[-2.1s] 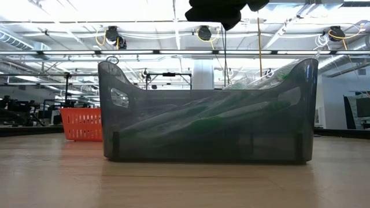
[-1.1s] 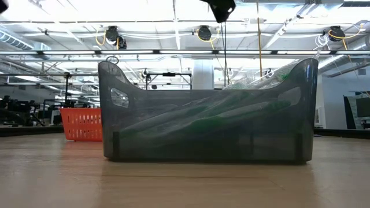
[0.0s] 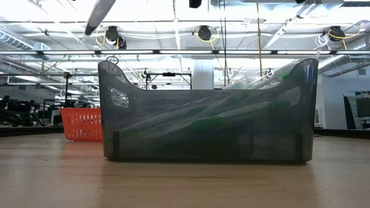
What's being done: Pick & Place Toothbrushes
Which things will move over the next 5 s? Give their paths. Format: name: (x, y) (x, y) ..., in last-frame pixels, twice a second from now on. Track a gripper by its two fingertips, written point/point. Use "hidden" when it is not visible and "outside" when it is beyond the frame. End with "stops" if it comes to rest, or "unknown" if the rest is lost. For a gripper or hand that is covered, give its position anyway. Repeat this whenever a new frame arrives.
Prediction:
gray toothbrush in clear wrapper: (105, 3) (117, 9) (131, 10) (145, 11) (156, 11) (157, 11) (161, 16) (163, 19) (166, 21) (166, 20) (163, 17)
robot's left gripper: outside outside outside (129, 21)/(131, 17) (132, 40)/(134, 38) (145, 43)/(149, 39) (153, 41)/(155, 36) (158, 30)/(159, 25) (166, 29)/(170, 16) (163, 36)/(172, 23) (171, 20)/(173, 17)

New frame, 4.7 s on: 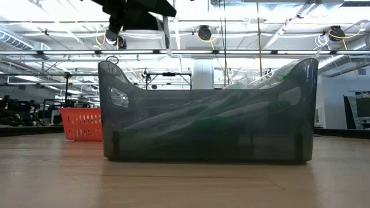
gray toothbrush in clear wrapper: (165, 18) (161, 16) (138, 28) (124, 47) (120, 71) (116, 77) hidden hidden hidden hidden hidden
robot's left gripper: (167, 28)/(175, 15) (171, 18)/(171, 17) (147, 29)/(148, 29) (125, 73)/(125, 73) (120, 91)/(121, 90) (115, 95)/(116, 94) (110, 96)/(118, 95) (115, 80)/(122, 79) (116, 56)/(121, 52) (103, 69)/(104, 63) (96, 79)/(94, 73)
robot's right gripper: outside outside outside/(186, 2) (212, 40)/(211, 46) (236, 75)/(234, 79) (247, 100)/(245, 103) (234, 52)/(233, 55) (252, 40)/(252, 41) (274, 35)/(274, 36) (290, 19)/(289, 20) (289, 42)/(288, 43)

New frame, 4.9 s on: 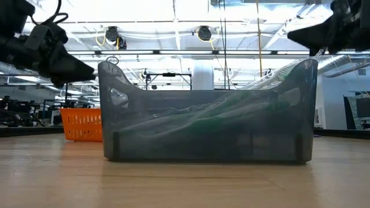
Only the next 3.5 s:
robot's right gripper: (289, 38)/(288, 39) (288, 48)/(288, 49) (290, 43)/(290, 43) (286, 35)/(286, 35) (280, 75)/(280, 75) (285, 72)/(285, 73) stops

